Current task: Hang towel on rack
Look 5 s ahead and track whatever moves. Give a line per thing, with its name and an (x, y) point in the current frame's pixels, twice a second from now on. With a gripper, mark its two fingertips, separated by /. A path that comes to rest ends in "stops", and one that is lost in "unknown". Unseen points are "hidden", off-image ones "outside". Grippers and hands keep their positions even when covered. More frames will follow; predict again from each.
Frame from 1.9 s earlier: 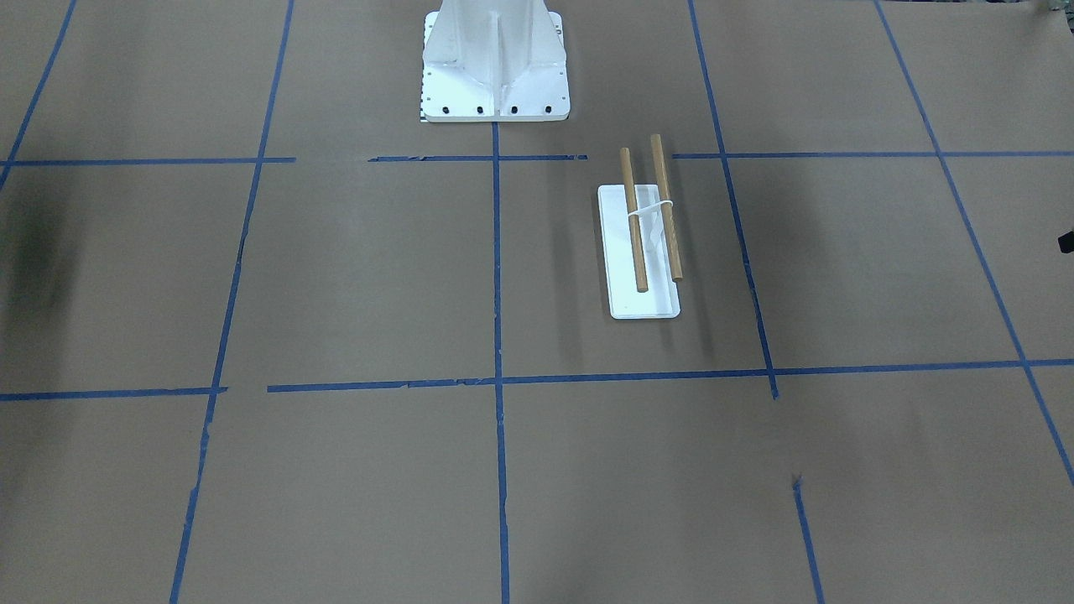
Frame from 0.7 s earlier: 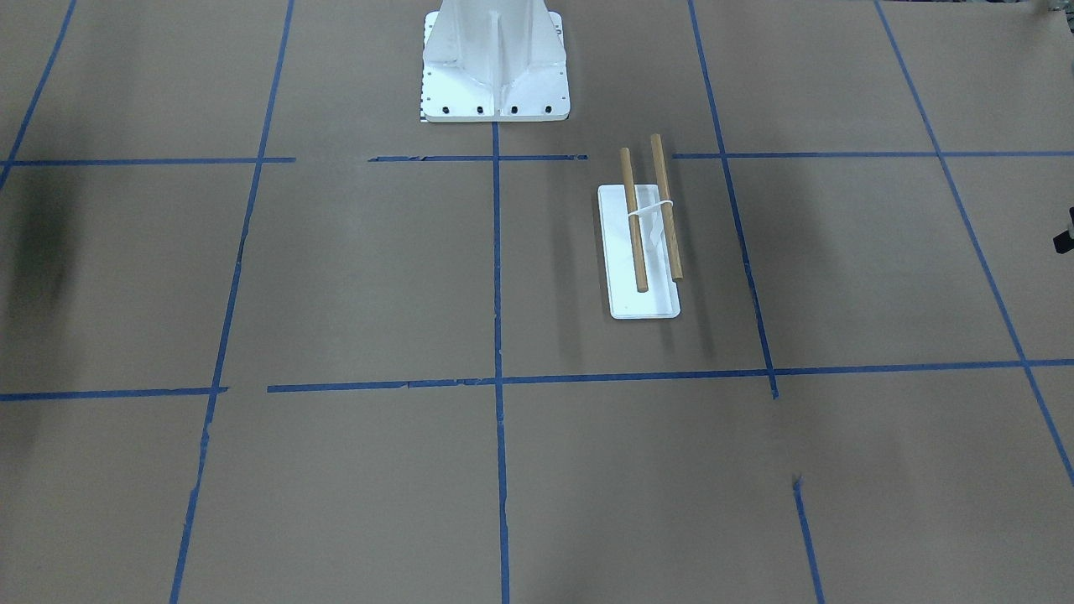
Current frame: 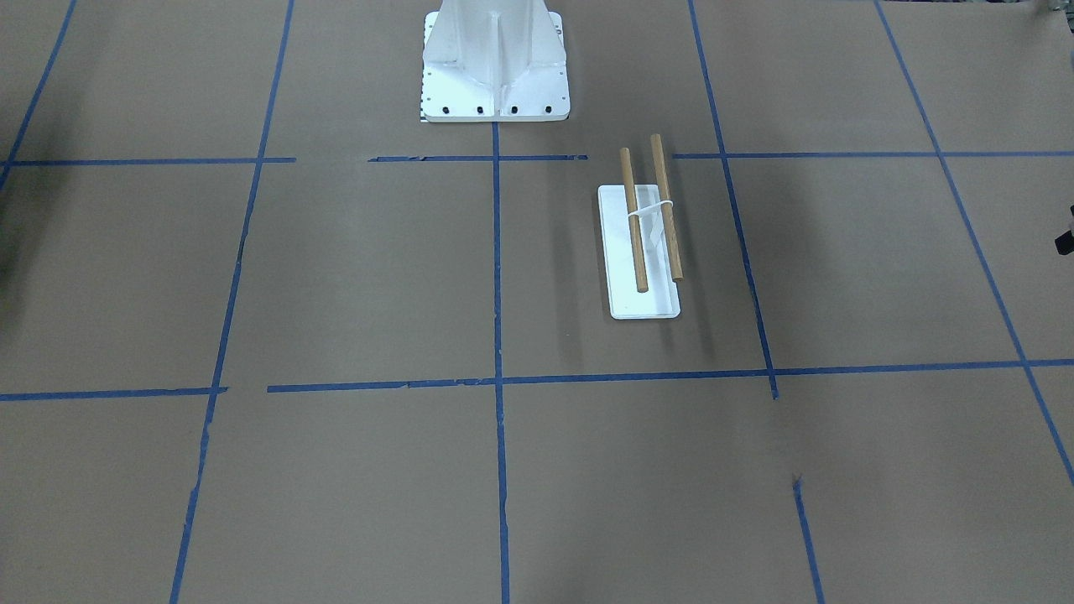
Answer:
purple towel: hidden hidden hidden hidden hidden (44, 313) (315, 287) (443, 253) (537, 228) stops
robot's left gripper: outside/(1058, 252) outside/(1049, 240) outside/(1036, 219) outside/(1034, 215) outside/(1033, 216) (1054, 253)/(996, 233) (861, 280)/(814, 275) (700, 275)/(653, 284) (640, 255)/(593, 268) (600, 236)/(552, 251) (586, 234)/(542, 246)
robot's right gripper: outside outside outside outside outside (26, 267)/(24, 267) (322, 235)/(320, 235) (479, 189)/(477, 190) (539, 166)/(537, 167) (550, 162)/(549, 163) (551, 162)/(549, 163)

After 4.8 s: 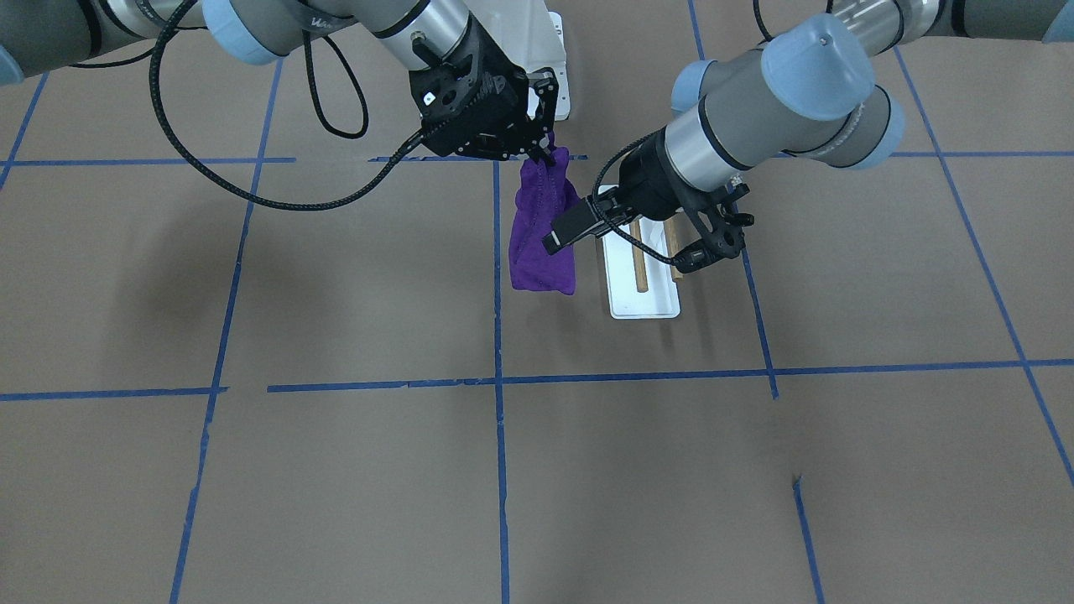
purple towel: (544, 228) (541, 228) (539, 228) (538, 229) (540, 232) (562, 251) (594, 251) (636, 233) (653, 230) stops
robot's left gripper: (587, 232)/(543, 245) (577, 239)/(545, 249) (565, 241)/(555, 244) (568, 238)/(568, 238) (571, 232)/(570, 232) (576, 217)/(575, 217) (648, 180)/(647, 180) (753, 183)/(752, 183) (773, 197)/(772, 197) (790, 209)/(789, 208) (805, 220)/(794, 217)
robot's right gripper: (551, 162)/(549, 163) (551, 161)/(549, 163) (550, 162)/(548, 163) (548, 162)/(547, 164) (544, 165)/(532, 173) (535, 149)/(476, 188) (438, 190)/(376, 221) (384, 226)/(321, 254) (374, 234)/(310, 261) (369, 238)/(305, 265) (367, 241)/(302, 267)

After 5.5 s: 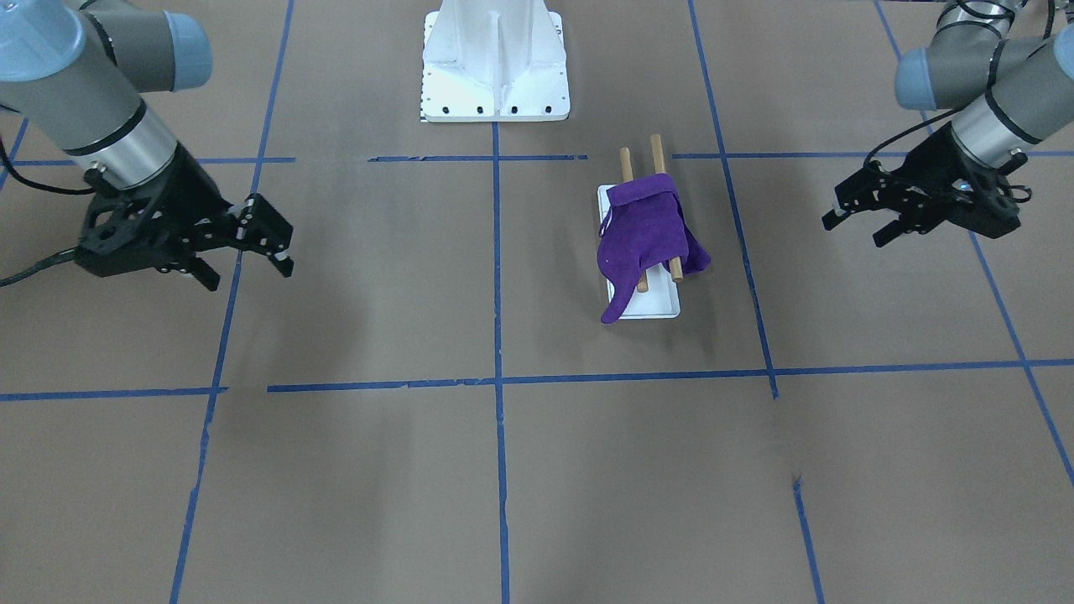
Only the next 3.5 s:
robot's left gripper: (866, 242)/(821, 227) (1054, 291)/(992, 271) outside outside outside outside stops
robot's right gripper: (294, 271)/(227, 285) (79, 308)/outside outside outside outside outside outside outside

